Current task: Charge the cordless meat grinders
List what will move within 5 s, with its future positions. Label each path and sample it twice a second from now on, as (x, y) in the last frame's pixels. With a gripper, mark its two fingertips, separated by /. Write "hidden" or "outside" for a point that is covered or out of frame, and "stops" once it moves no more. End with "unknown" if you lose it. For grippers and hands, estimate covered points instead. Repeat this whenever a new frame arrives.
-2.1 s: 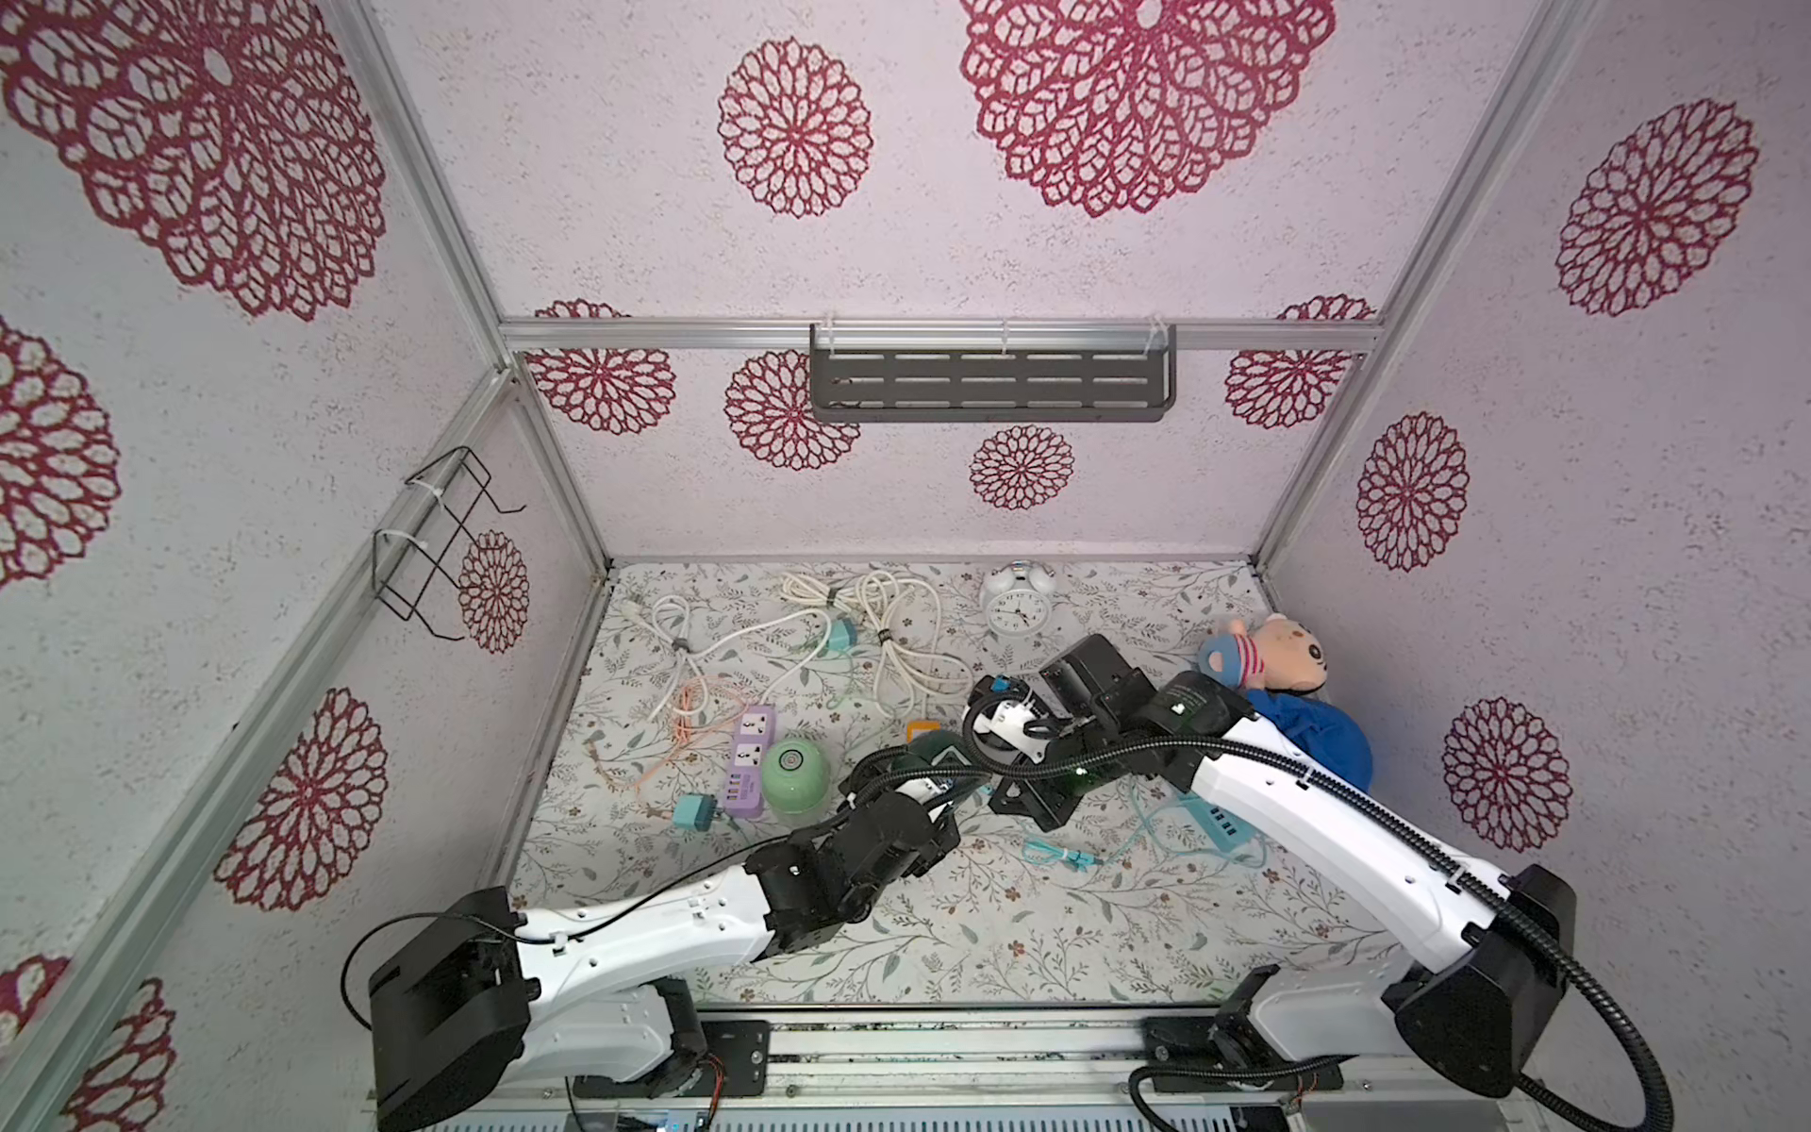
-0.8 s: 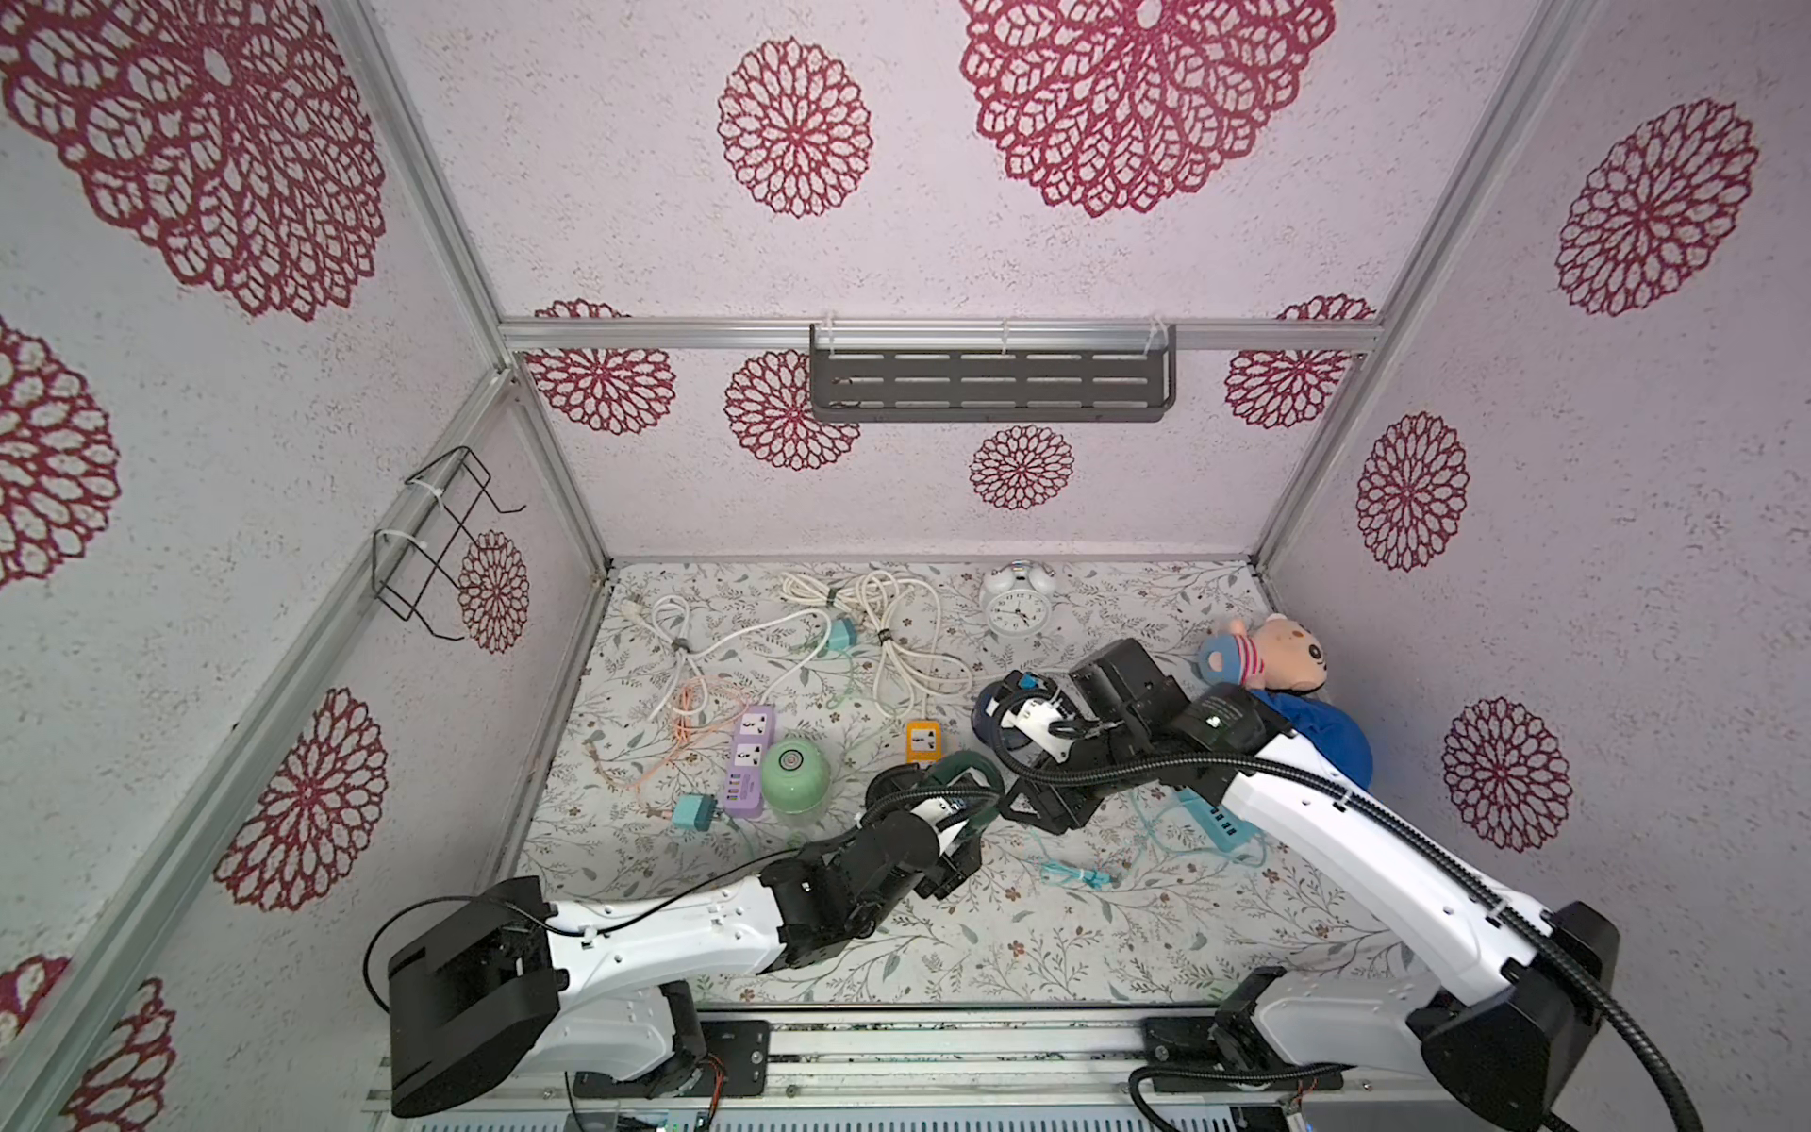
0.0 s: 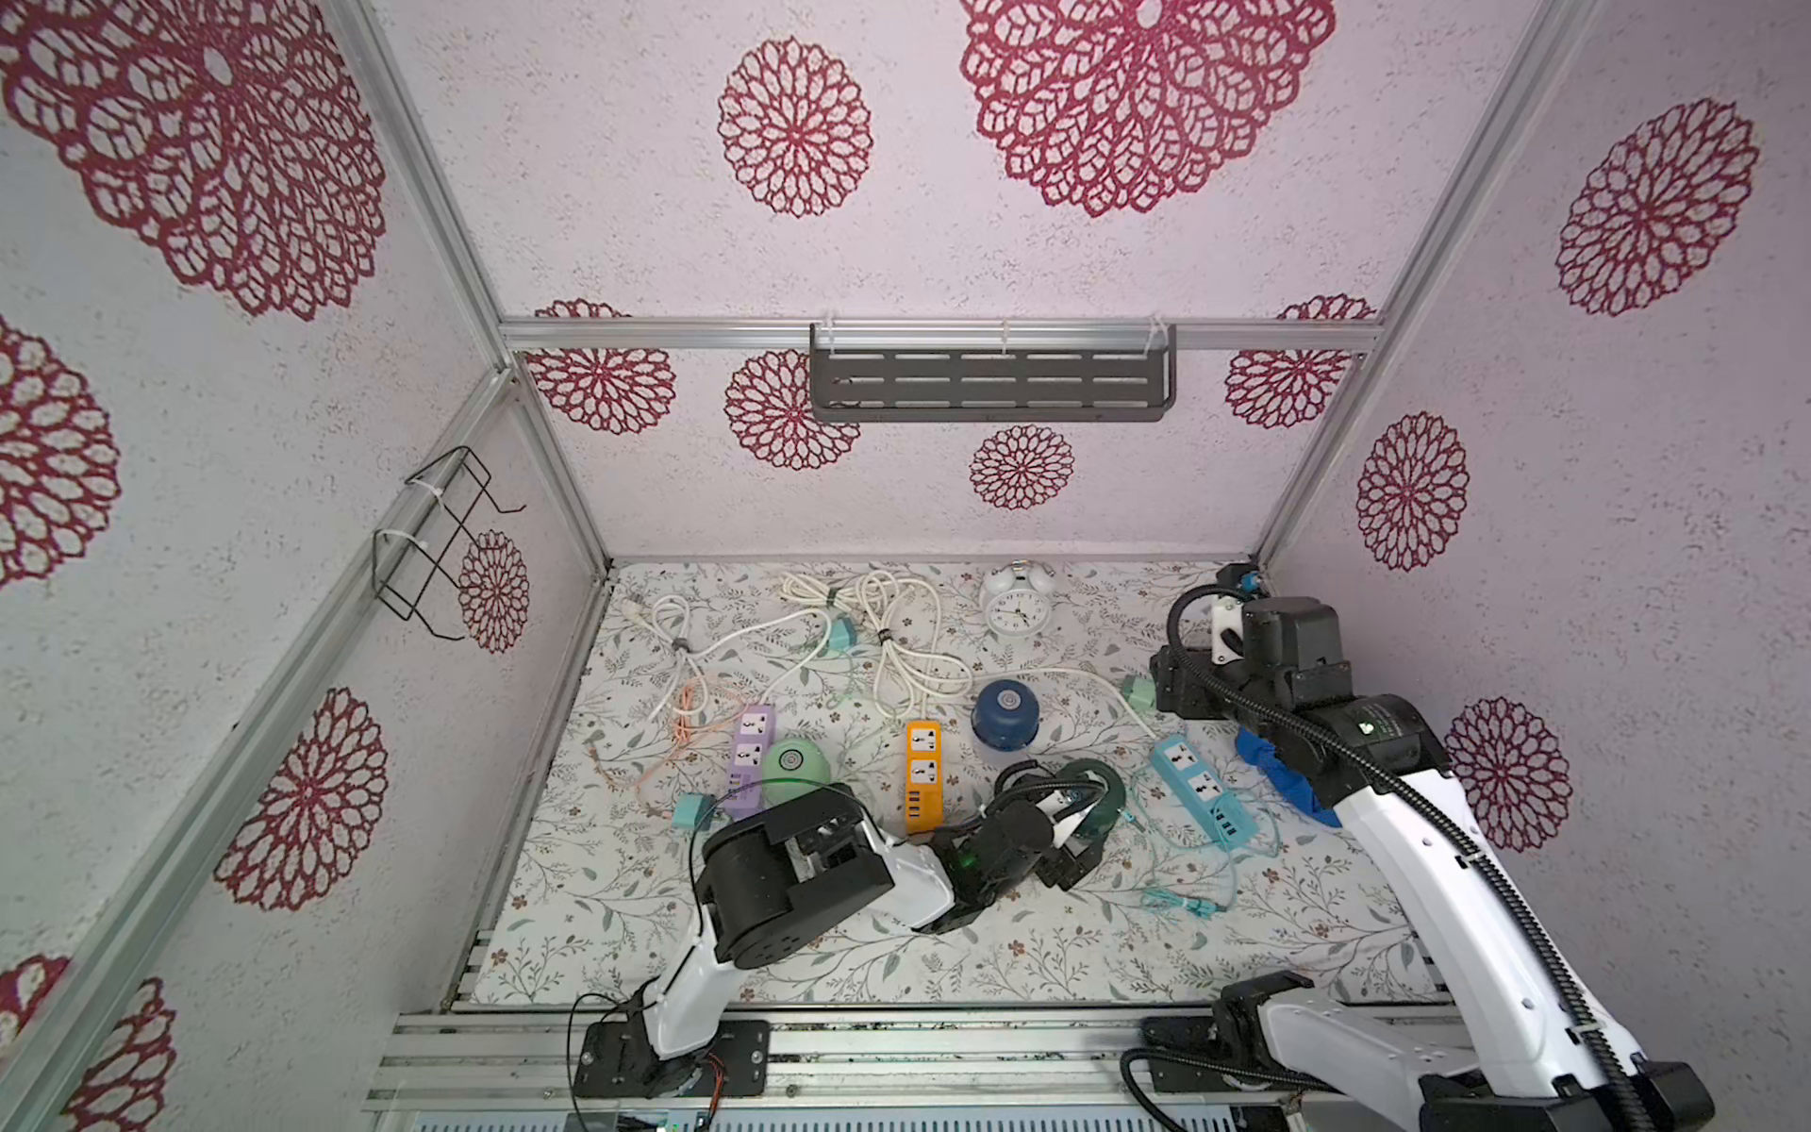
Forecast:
robot's left gripper: (1055, 781)/(1102, 833) (1072, 772)/(1124, 826) (1041, 810)/(1095, 868) (1026, 833)/(1089, 896) (1004, 837)/(1070, 896) (1005, 831)/(1074, 888) (1006, 829)/(1075, 886) (1013, 832)/(1082, 891) (1021, 839)/(1090, 900) (1029, 836)/(1098, 896) (999, 799)/(1073, 849)
robot's right gripper: (1153, 664)/(1220, 665) (1185, 671)/(1235, 688) (1154, 694)/(1197, 705) (1141, 710)/(1185, 716) (1132, 679)/(1183, 685) (1128, 678)/(1176, 685) (1124, 682)/(1170, 688) (1133, 696)/(1180, 702) (1149, 690)/(1189, 696) (1153, 674)/(1187, 679) (1153, 678)/(1180, 682)

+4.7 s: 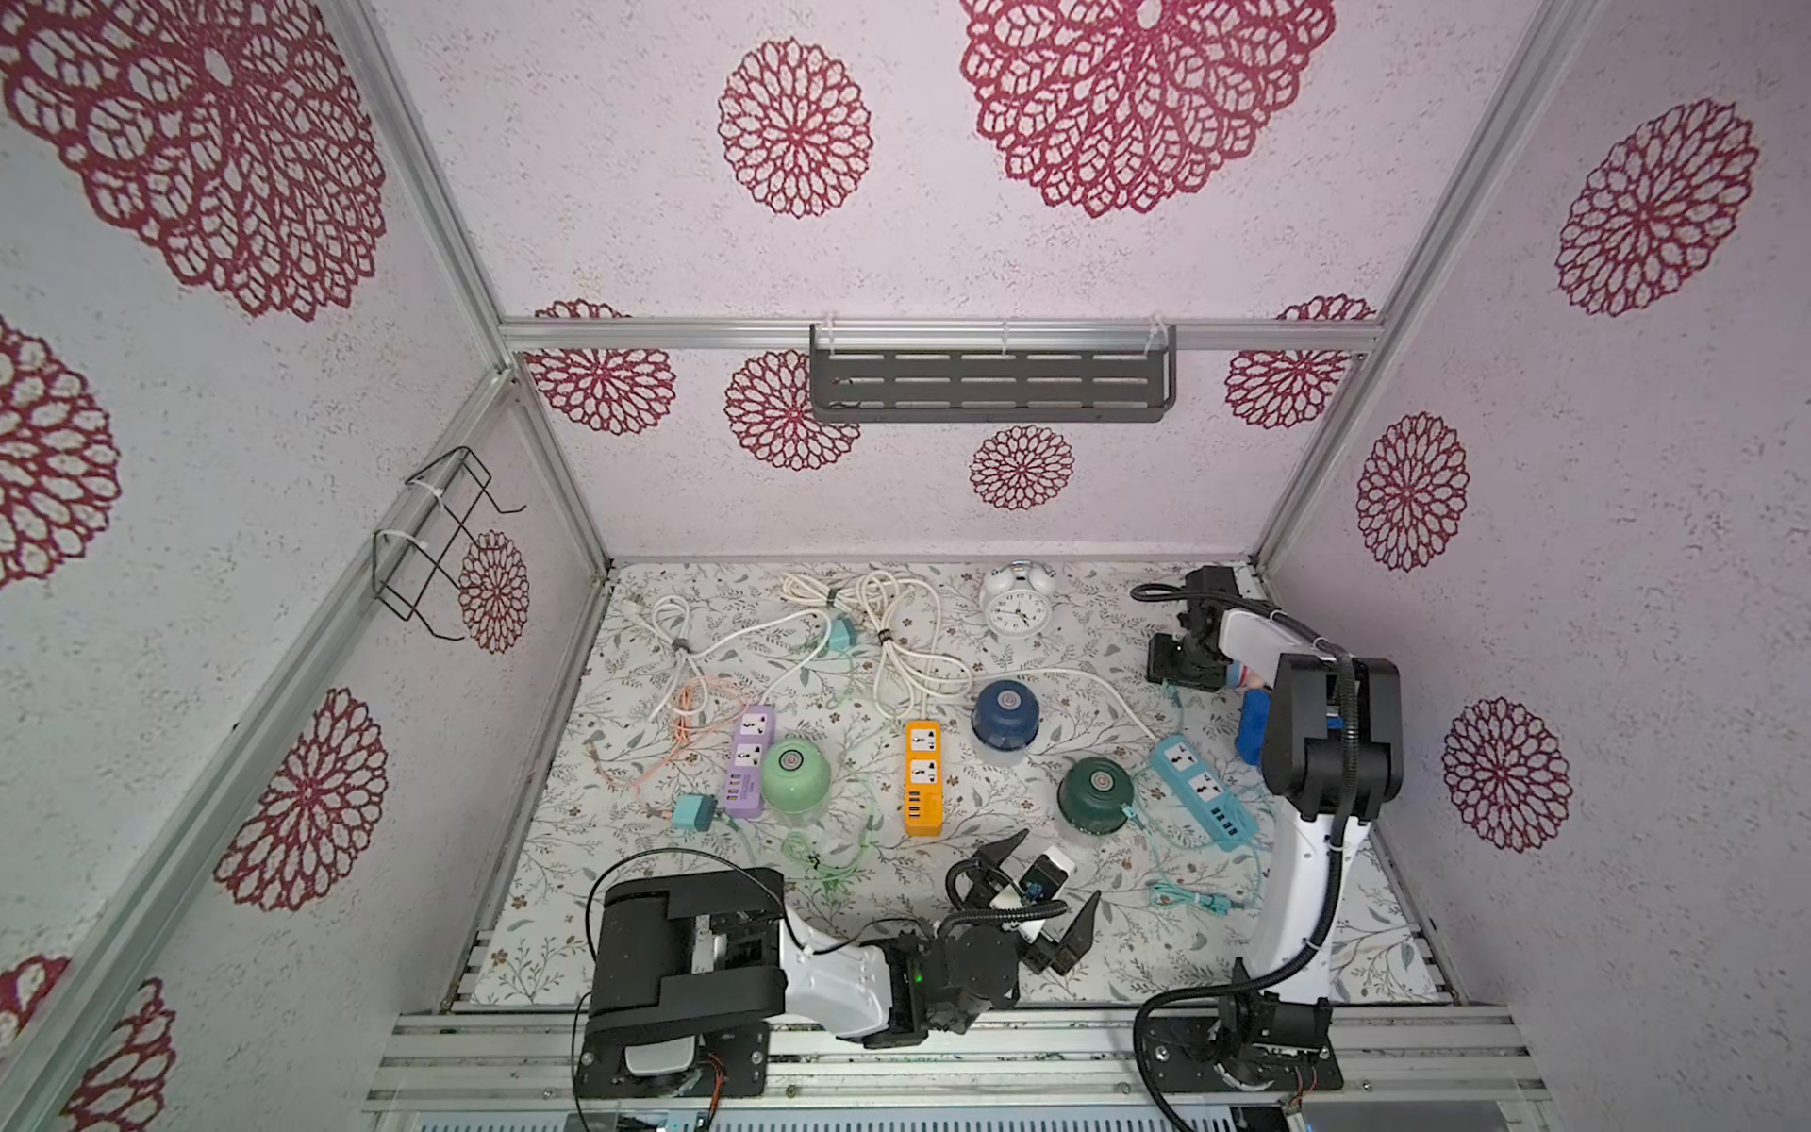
mint green charger plug: hidden hidden hidden (1024, 668) (1011, 681) hidden hidden (1036, 611) (1057, 524) (1040, 541) (1051, 541)
robot's left gripper: (1025, 833)/(1095, 892) (978, 746)/(1052, 780) (922, 664)/(974, 659) (953, 681)/(993, 667) (978, 671)/(1014, 660) (984, 690)/(1016, 681) (997, 693)/(1016, 688) (1018, 619)/(1034, 613) (1041, 508)/(1054, 503) (1020, 535)/(1029, 529) (1030, 543)/(1037, 537)
robot's right gripper: (1151, 674)/(1187, 680) (1151, 672)/(1178, 676) (1114, 628)/(1142, 628) (1022, 675)/(1046, 666) (999, 700)/(1020, 687) (992, 706)/(1013, 692) (993, 709)/(1013, 695) (1049, 645)/(1102, 630) (1127, 591)/(1170, 596) (1086, 572)/(1102, 574) (1069, 556)/(1077, 557)

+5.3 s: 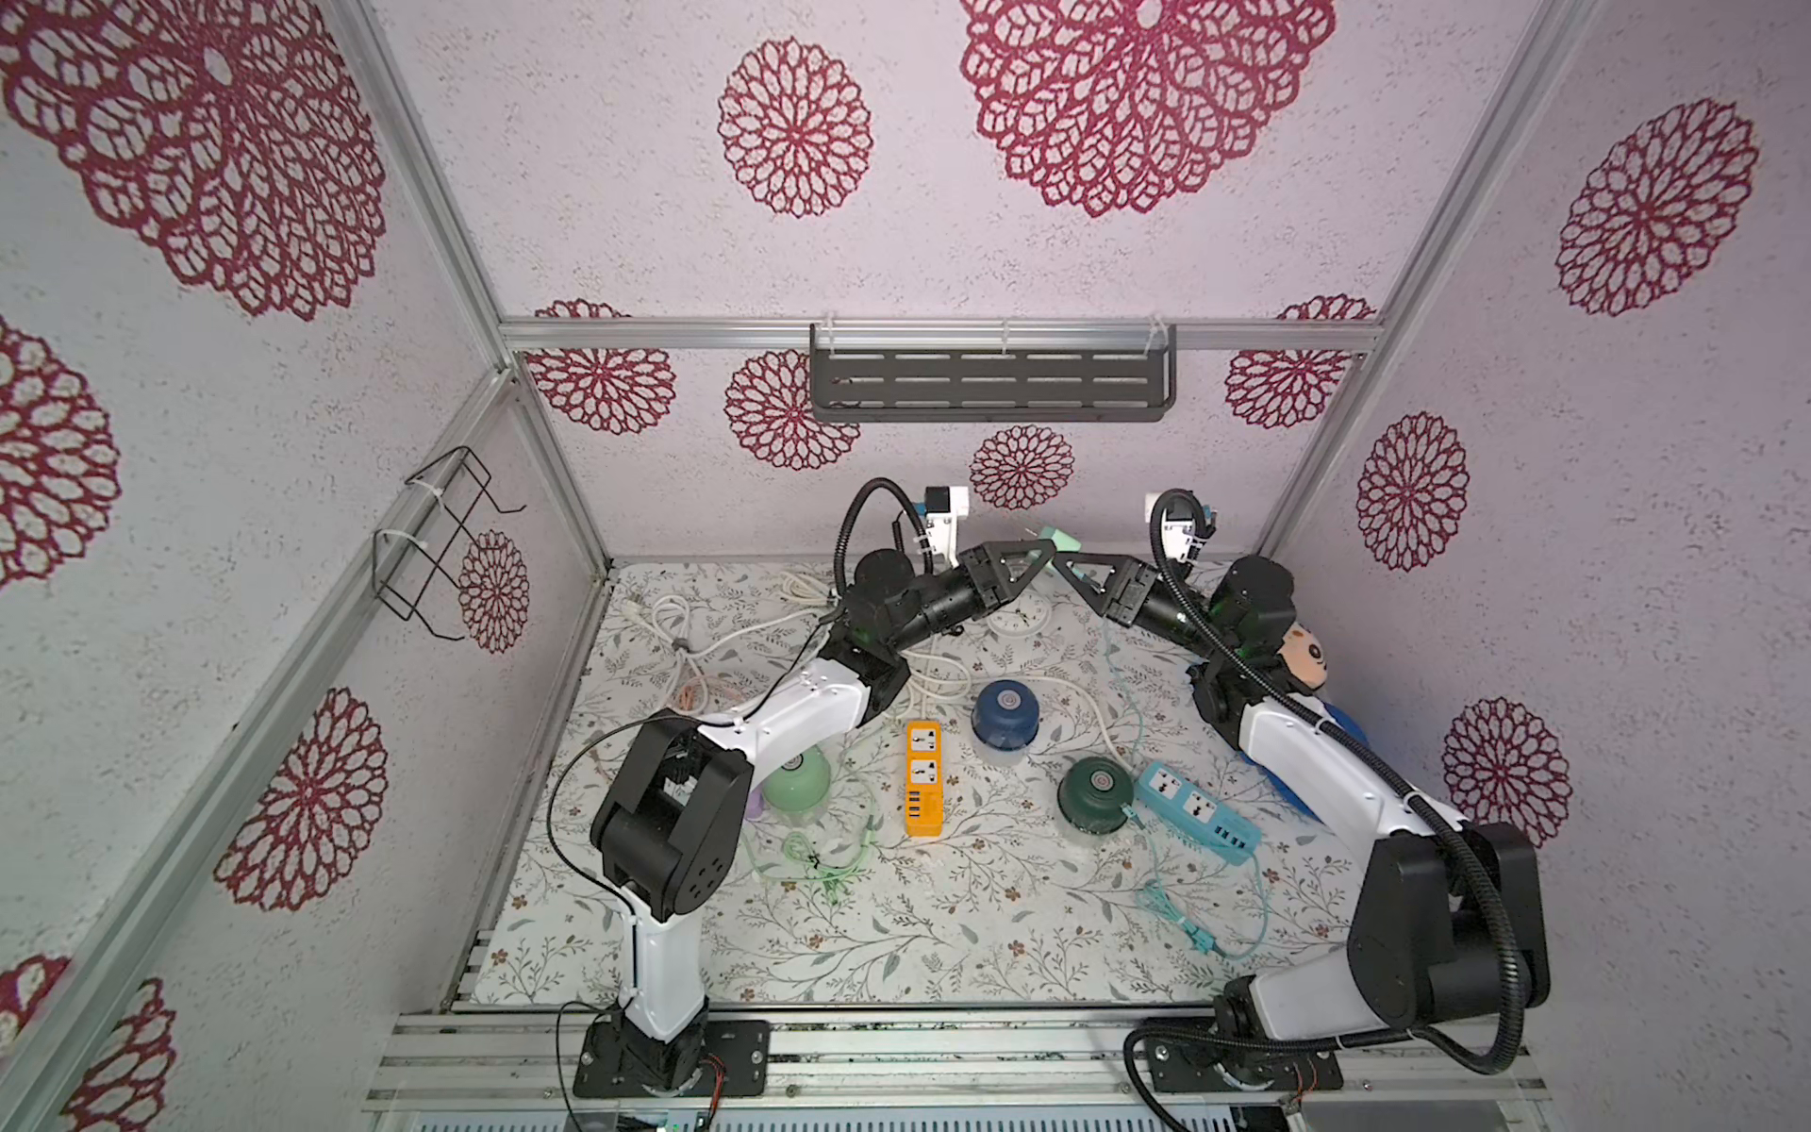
robot's left gripper: (1043, 551)/(1050, 545) (1044, 549)/(1050, 543) (1044, 548)/(1050, 543) (1039, 556)/(1047, 548) (1040, 554)/(1045, 548) (1040, 556)/(1046, 550) (1041, 555)/(1046, 549) (1041, 557)/(1047, 551) (960, 600)/(994, 580) (983, 720)/(1013, 708) (975, 717)/(1001, 713)
robot's right gripper: (1055, 557)/(1061, 558) (1056, 551)/(1059, 555) (1054, 548)/(1056, 552) (1056, 550)/(1059, 553) (1058, 546)/(1062, 552) (1063, 535)/(1064, 541) (1057, 541)/(1058, 545) (1054, 545)/(1054, 548) (1159, 550)/(1175, 556) (1184, 749)/(1206, 748) (1163, 764)/(1182, 757)

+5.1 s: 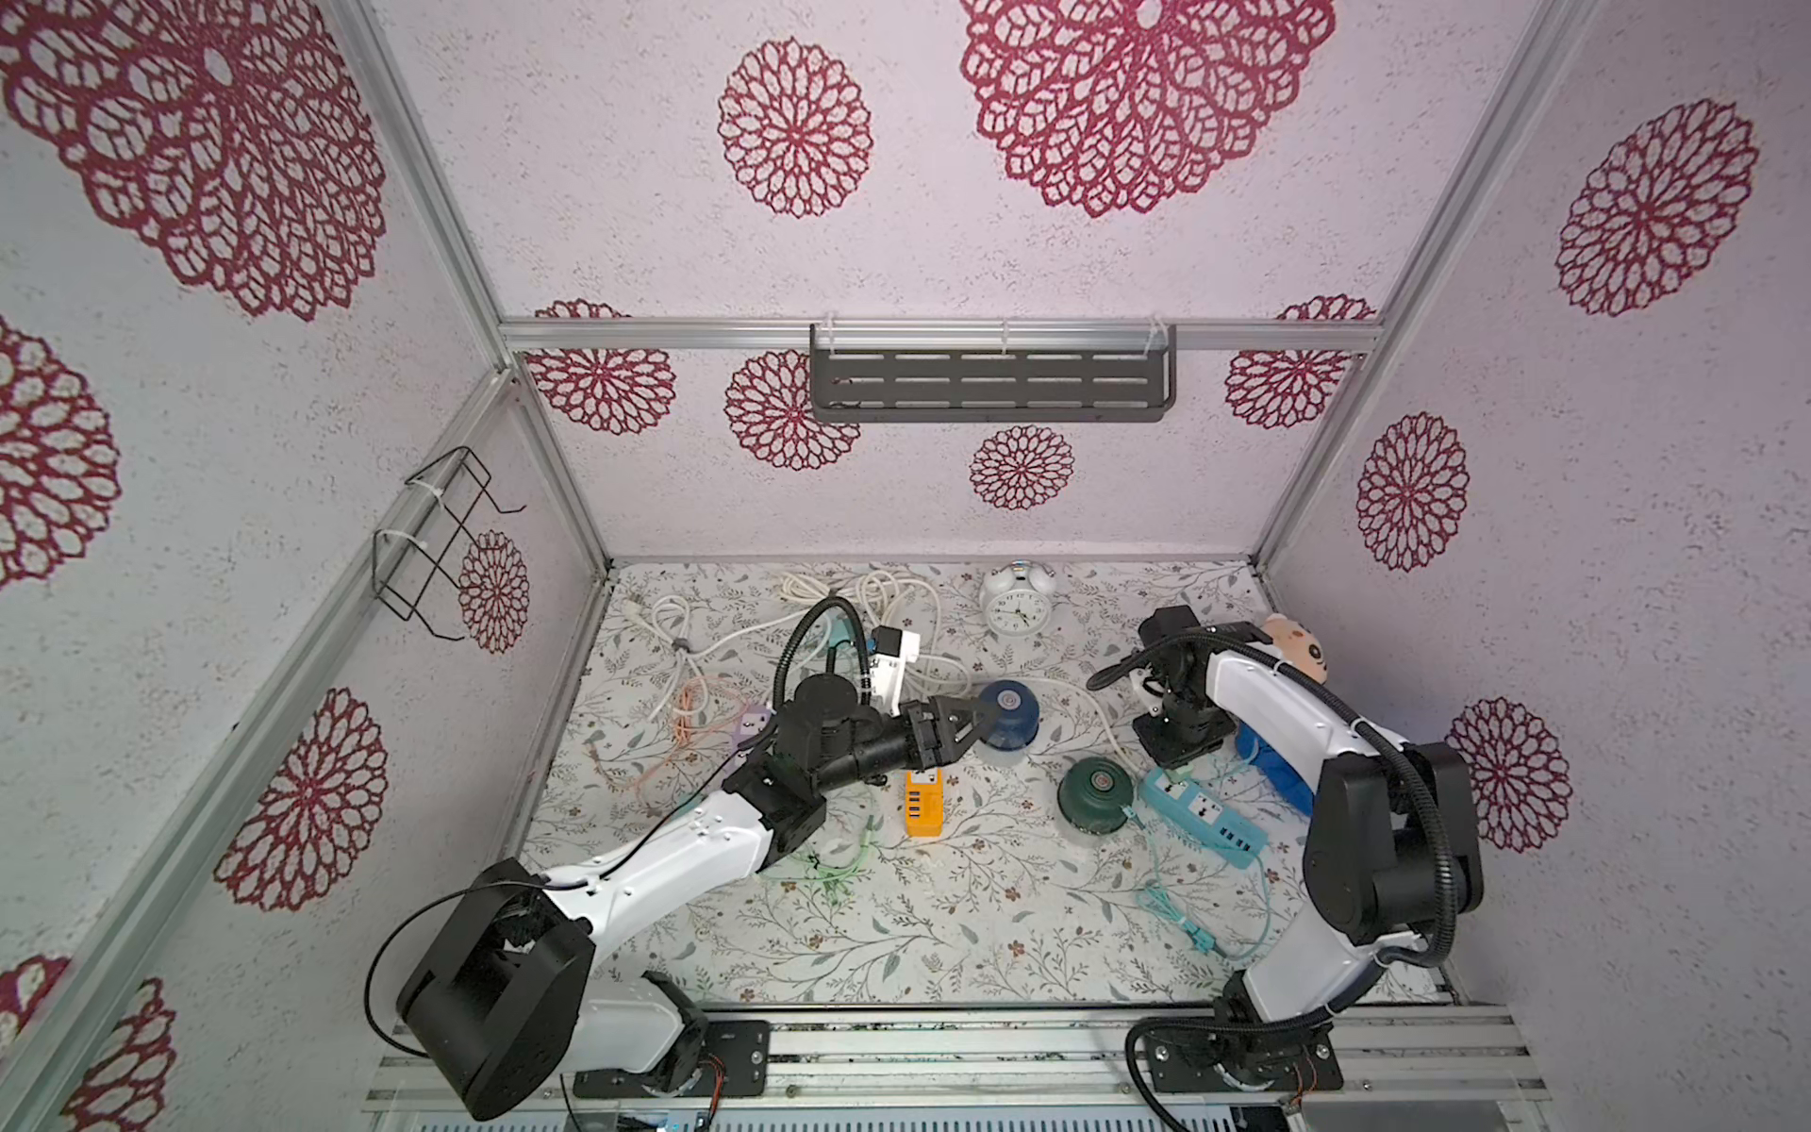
teal charging cable: (1194, 903) (1194, 903) (1194, 903) (1194, 903) (1194, 903) (1194, 903) (1193, 903) (1193, 889) (1194, 872) stops
light blue power strip: (1203, 815) (1203, 815) (1203, 815) (1203, 815) (1201, 821) (1201, 825) (1208, 819) (1212, 775) (1208, 738) stops
robot's left gripper: (970, 715)/(996, 713) (957, 742)/(982, 737) (943, 761)/(1000, 773) (947, 771)/(1010, 798) (949, 771)/(1012, 798) (944, 767)/(1007, 793) (940, 765)/(1004, 791) (924, 763)/(991, 785) (931, 756)/(999, 775) (950, 751)/(1021, 770) (894, 734)/(971, 744)
robot's right gripper: (1167, 764)/(1185, 755) (1193, 767)/(1209, 755) (1177, 760)/(1192, 748) (1178, 770)/(1192, 757) (1173, 782)/(1186, 769) (1174, 785)/(1186, 771) (1181, 781)/(1193, 768) (1189, 733)/(1202, 720) (1178, 690)/(1193, 680) (1130, 694)/(1183, 665) (1142, 636)/(1208, 611)

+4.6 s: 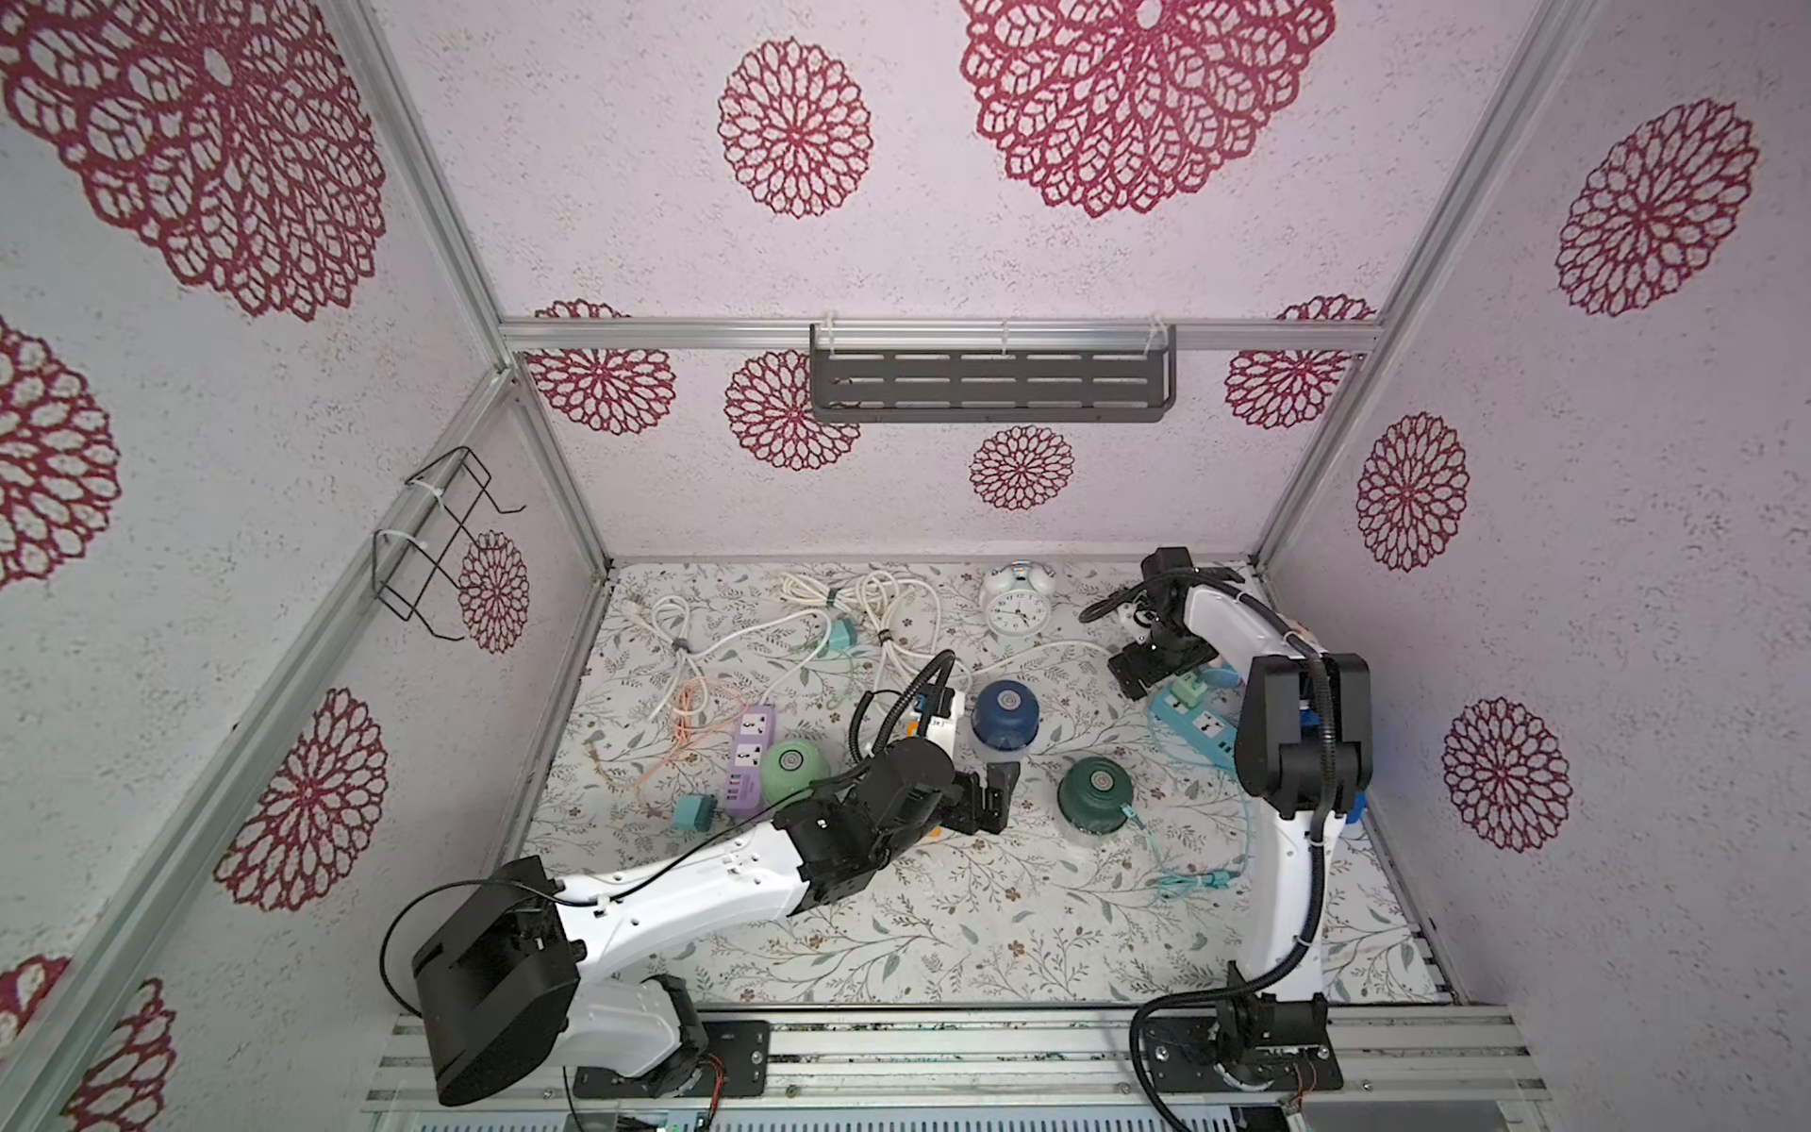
robot's left gripper: (947, 751)/(1018, 770) (881, 729)/(960, 738) (793, 730)/(875, 724) (777, 740)/(859, 729) (814, 732)/(892, 721) (825, 743)/(893, 729) (795, 787)/(846, 774) (819, 858)/(869, 850) (861, 835)/(890, 832) (891, 789)/(932, 784) (846, 836)/(890, 830)
robot's right gripper: (1130, 692)/(1184, 664) (1142, 626)/(1209, 603) (1112, 594)/(1177, 607) (1141, 620)/(1205, 644) (1156, 668)/(1202, 691) (1028, 721)/(1072, 718) (929, 793)/(973, 774) (934, 803)/(977, 790) (967, 805)/(1012, 793) (987, 792)/(1032, 783) (985, 809)/(1029, 799)

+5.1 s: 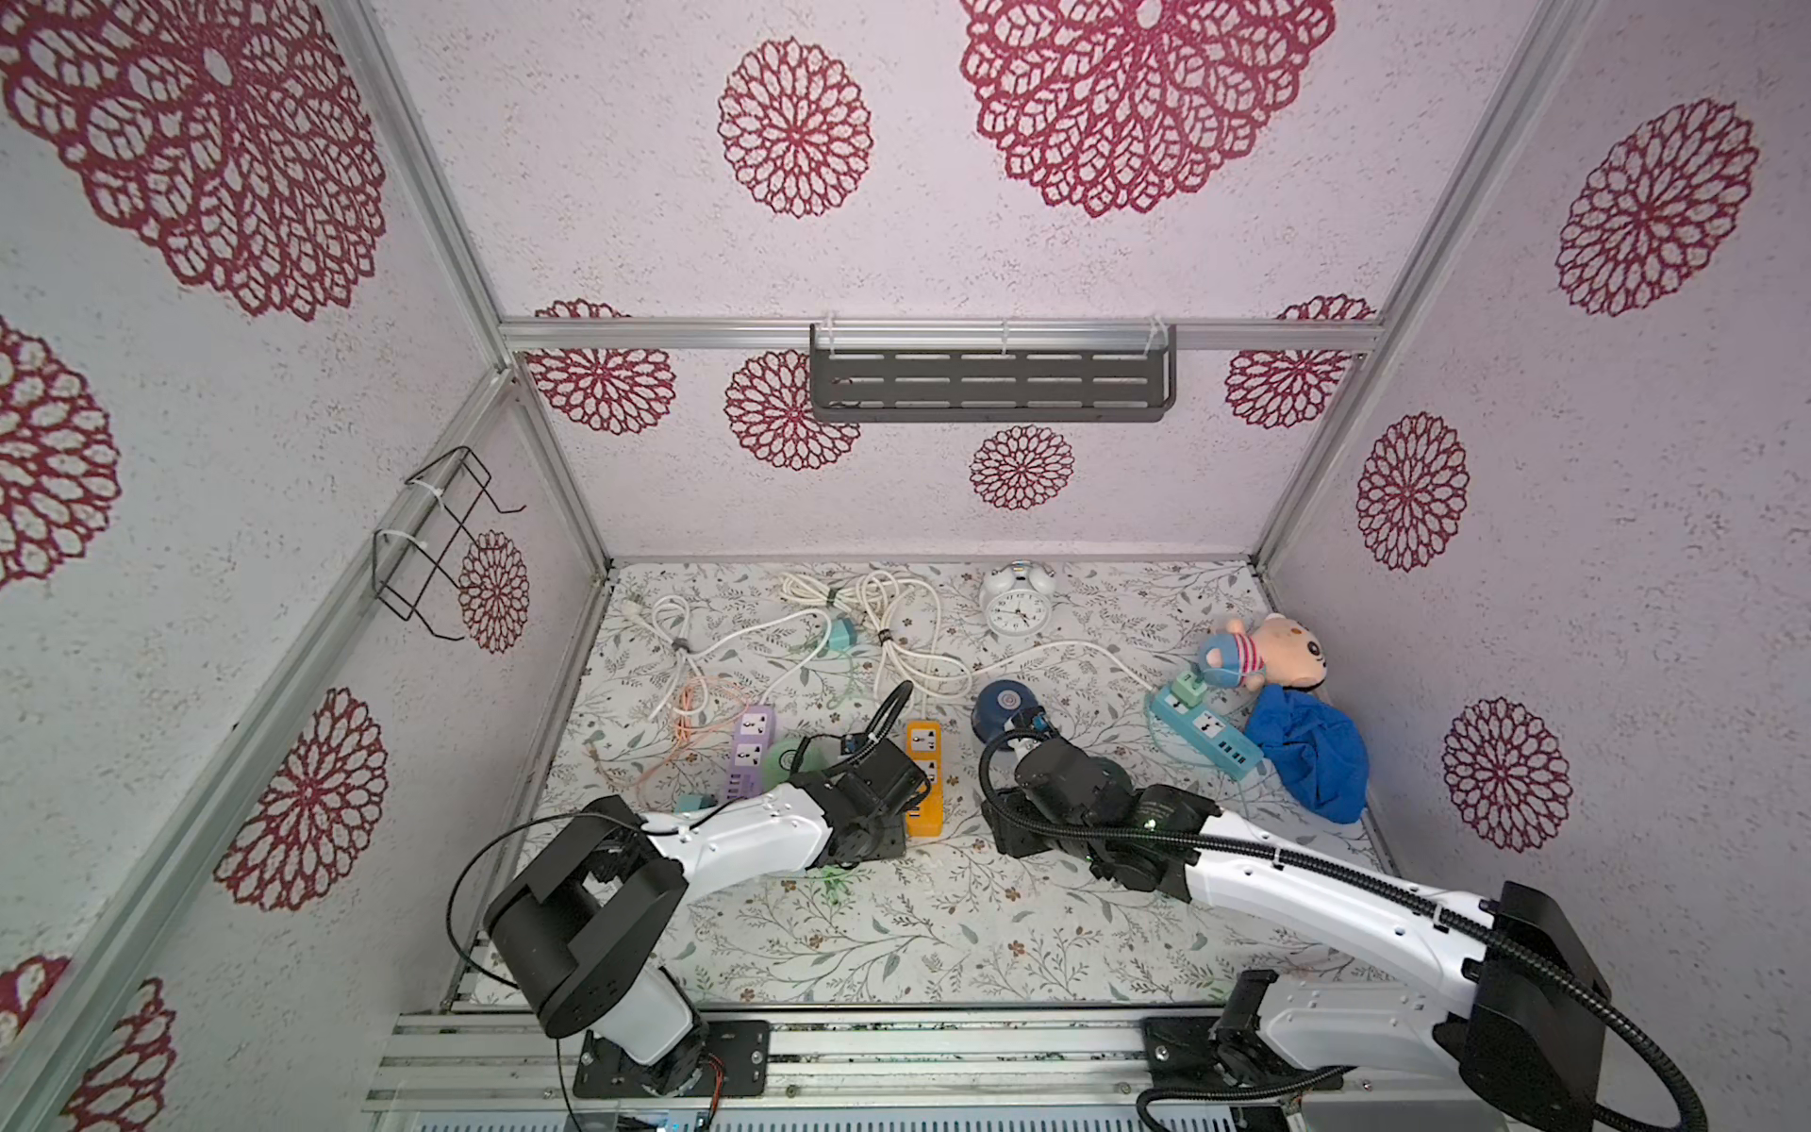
light green charging cable: (829, 857) (863, 841) (920, 812) (954, 782) (965, 754) (972, 715) (988, 658) (988, 615) (977, 595) stops
robot's left gripper: (853, 838)/(892, 834) (885, 806)/(895, 805) (933, 771)/(942, 770) (959, 731)/(968, 729) (968, 715)/(977, 711) (935, 700)/(984, 675) (847, 698)/(904, 669) (847, 705)/(888, 680) (885, 675)/(908, 652) (896, 684)/(909, 662) (909, 668)/(910, 653)
robot's right gripper: (985, 809)/(1029, 799) (985, 807)/(1029, 798) (964, 819)/(1017, 803) (959, 842)/(1002, 816) (944, 795)/(980, 777) (939, 758)/(942, 756) (967, 679)/(970, 679) (962, 647)/(965, 648) (948, 629)/(950, 630) (944, 615)/(947, 617) (948, 611)/(950, 612)

